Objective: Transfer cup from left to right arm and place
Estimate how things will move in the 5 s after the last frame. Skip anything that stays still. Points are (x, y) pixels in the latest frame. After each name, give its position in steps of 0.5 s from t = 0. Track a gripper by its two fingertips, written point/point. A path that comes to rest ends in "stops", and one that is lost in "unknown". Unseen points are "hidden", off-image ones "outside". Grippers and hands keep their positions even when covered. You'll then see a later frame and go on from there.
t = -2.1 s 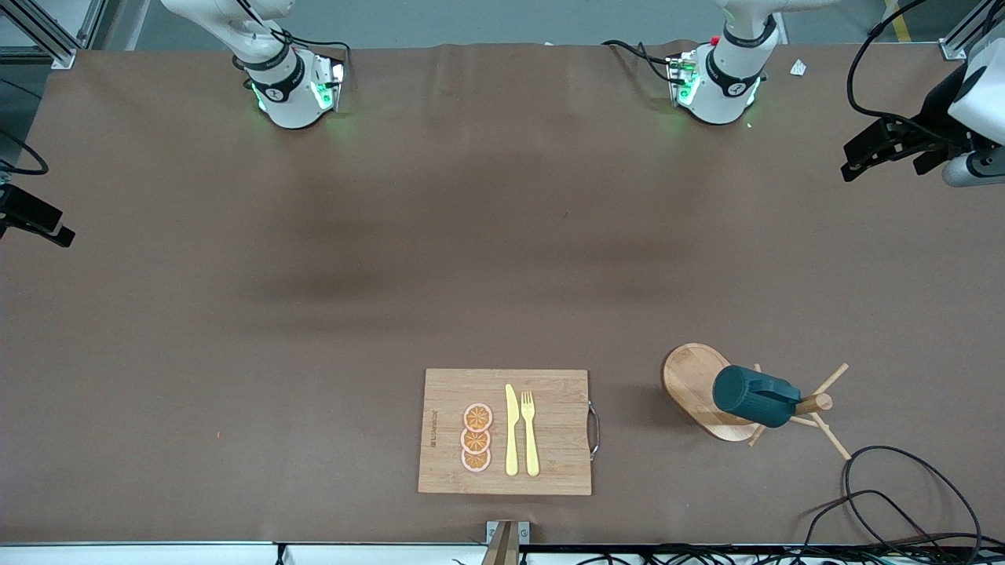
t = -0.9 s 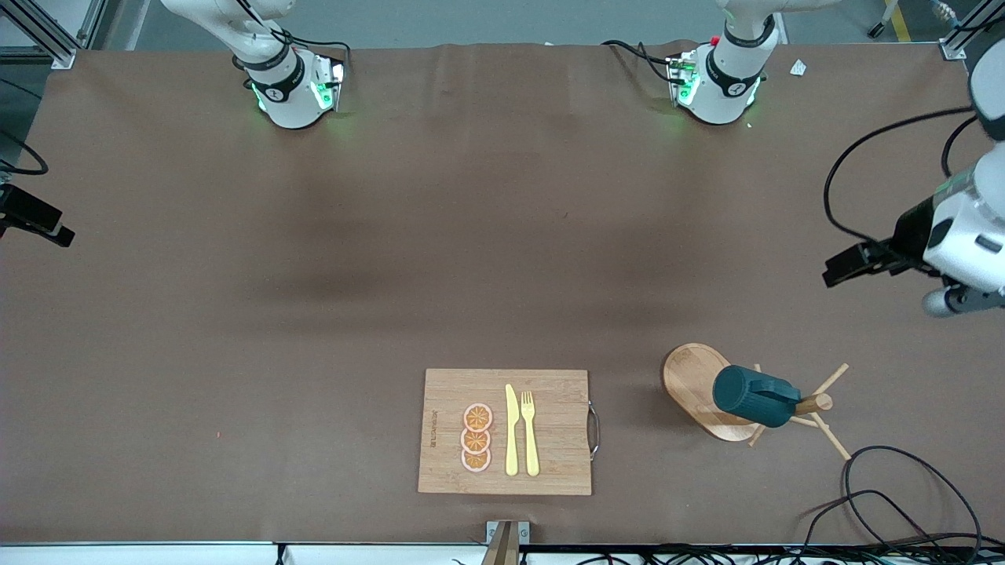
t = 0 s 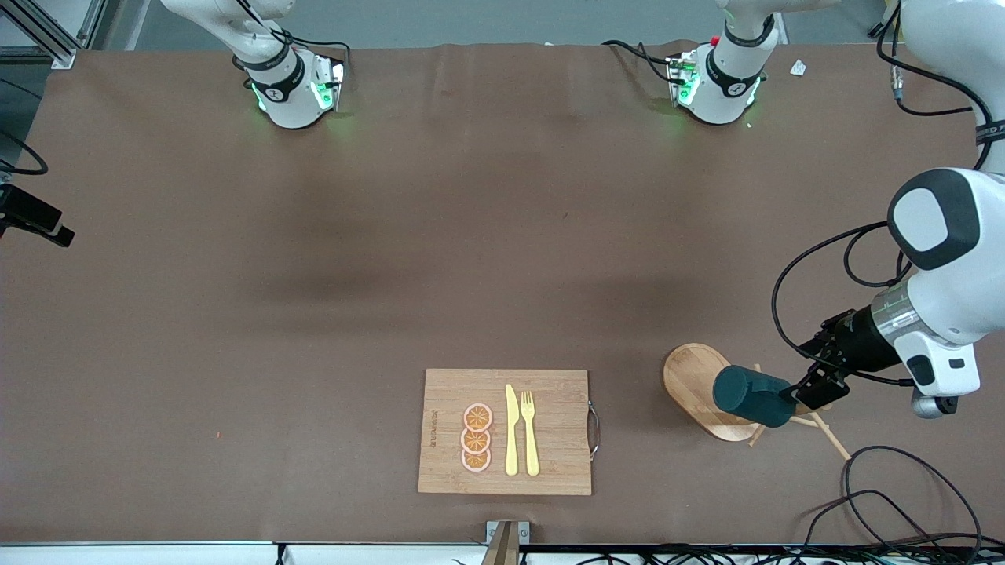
dark teal cup: (757, 395) (757, 395) (757, 395) (738, 394) (718, 392) (650, 369) (560, 340) (508, 325) (490, 309) (478, 287) (467, 275)
robot's left gripper: (786, 398)/(801, 356) (774, 413)/(775, 364) (758, 420)/(754, 371) (749, 422)/(745, 379) (740, 424)/(734, 379) (646, 390)/(656, 350) (521, 338)/(551, 313) (478, 319)/(515, 307) (473, 312)/(509, 303) (461, 293)/(496, 287) (447, 271)/(487, 266)

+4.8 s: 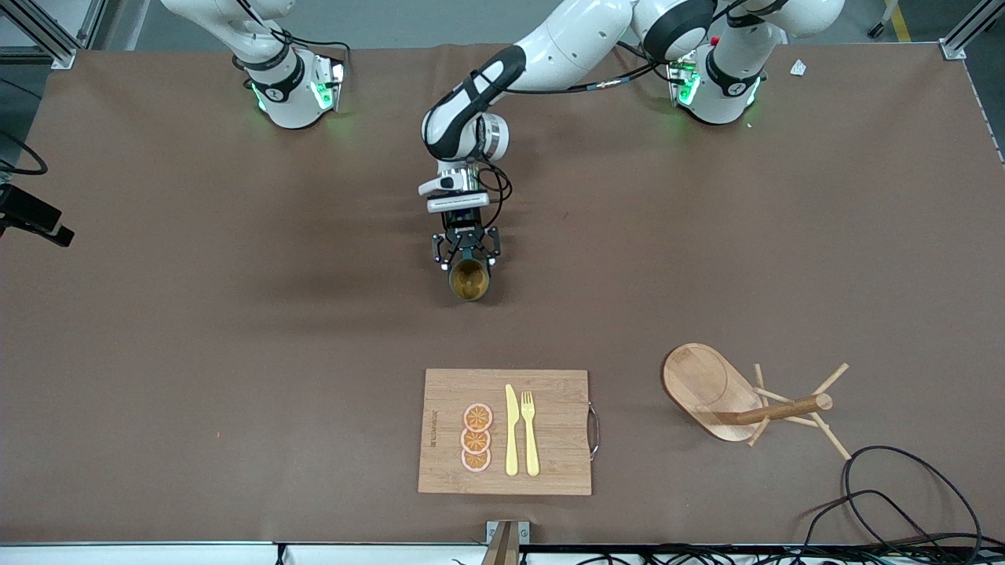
robot's left gripper: (453, 282)/(487, 278) (450, 257)/(490, 248) (439, 221)/(482, 205) (537, 265)/(582, 233) (671, 335)/(713, 293) (819, 363)/(862, 321) (899, 340)/(949, 311) (894, 300)/(953, 278) (875, 232)/(936, 218) (840, 204)/(905, 200) (833, 204)/(898, 201)
robot's right gripper: (3, 235)/(68, 240) (3, 235)/(68, 240) (3, 235)/(68, 240) (10, 236)/(75, 241) (91, 267)/(151, 267) (218, 322)/(270, 314) (358, 279)/(406, 293) (442, 256)/(482, 279) (463, 256)/(500, 277) (473, 265)/(495, 277) (478, 275)/(479, 276)

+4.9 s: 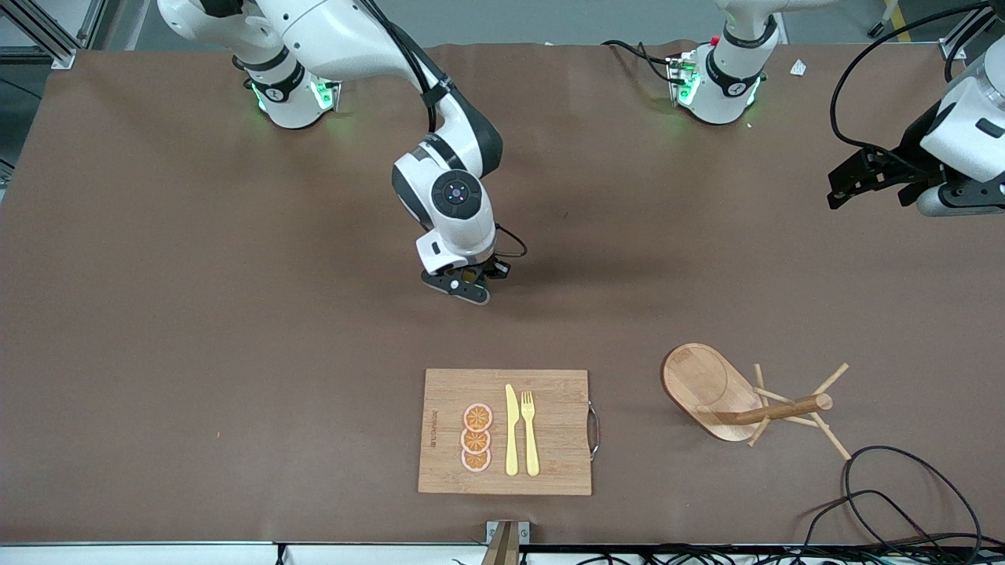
dark teal cup: (466, 272) (396, 318) (312, 354) (250, 363) (241, 349) stops
robot's left gripper: (833, 204)/(898, 201) (835, 204)/(900, 201) (844, 203)/(909, 199) (847, 199)/(913, 195) (847, 199)/(913, 195) (850, 199)/(916, 195) (859, 200)/(925, 195) (860, 200)/(925, 195) (859, 200)/(924, 195) (849, 197)/(916, 194) (843, 193)/(909, 191)
robot's right gripper: (480, 274)/(481, 275) (419, 307)/(421, 307) (304, 355)/(306, 355) (257, 354)/(259, 353) (243, 339)/(245, 338) (235, 340)/(253, 335) (186, 354)/(235, 339) (106, 354)/(168, 342) (58, 291)/(125, 292) (37, 274)/(108, 275) (47, 252)/(116, 252)

